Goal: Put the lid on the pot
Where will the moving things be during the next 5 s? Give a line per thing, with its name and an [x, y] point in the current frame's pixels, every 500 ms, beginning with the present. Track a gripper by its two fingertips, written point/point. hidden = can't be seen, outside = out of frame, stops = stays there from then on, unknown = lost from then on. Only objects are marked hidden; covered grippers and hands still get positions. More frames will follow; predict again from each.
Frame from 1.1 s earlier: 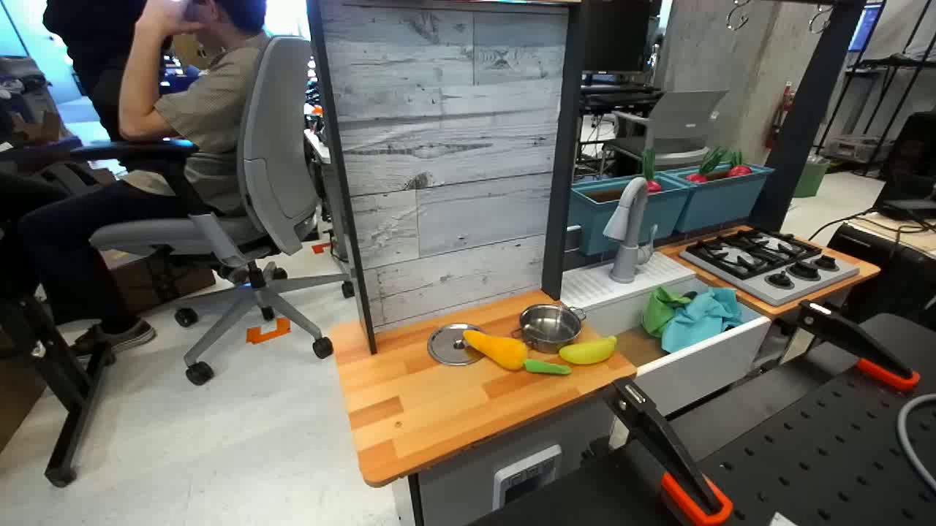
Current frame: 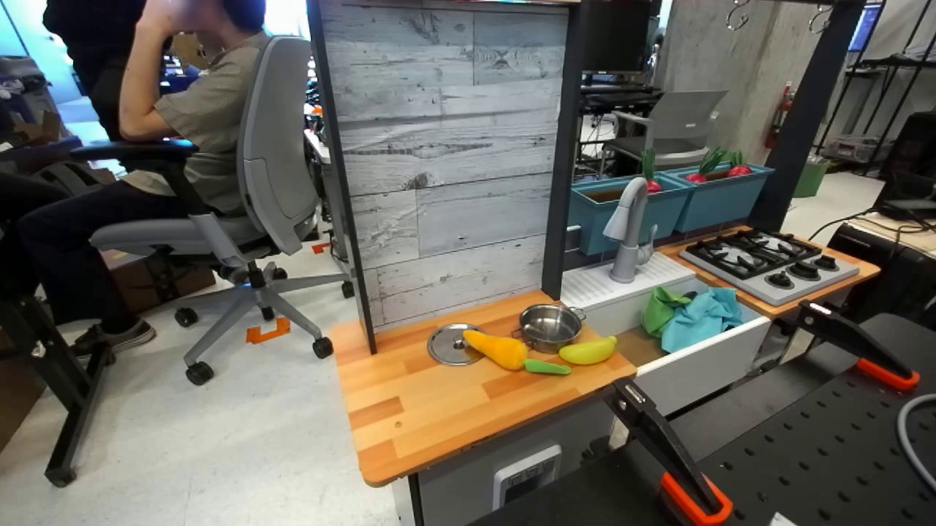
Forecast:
gripper: outside outside [615, 70]/[557, 70] [540, 157]/[484, 164] [513, 243]/[462, 259] [505, 297]/[456, 319] [507, 317]/[462, 343] [504, 324]/[462, 353] [503, 324]/[461, 354] [497, 324]/[455, 352] [492, 320]/[451, 345]

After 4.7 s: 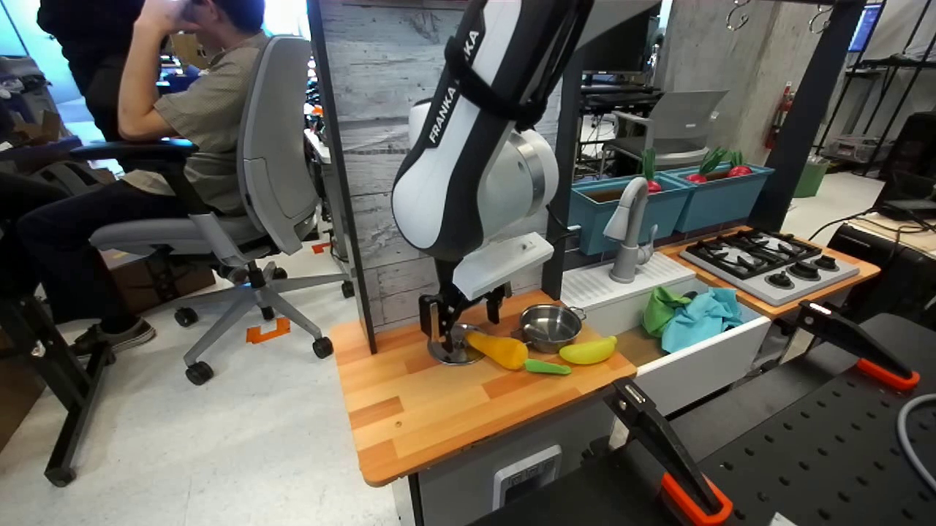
silver pot lid: [458, 345] [462, 342] [463, 339] [450, 340] [436, 340] [461, 324] [528, 306] [565, 308] [564, 319] [553, 313] [548, 312]
orange toy carrot: [512, 354] [513, 354] [514, 355] [510, 363] [506, 370] stops
gripper: [493, 321]/[451, 347] [490, 324]/[456, 345] [476, 333]/[466, 339] [470, 336]/[462, 341] [447, 337]/[438, 344] [461, 318]/[451, 325] [537, 302]/[528, 307] [574, 303]/[566, 308] [575, 317]/[567, 322] [556, 307]/[548, 312] [555, 309]/[547, 314]

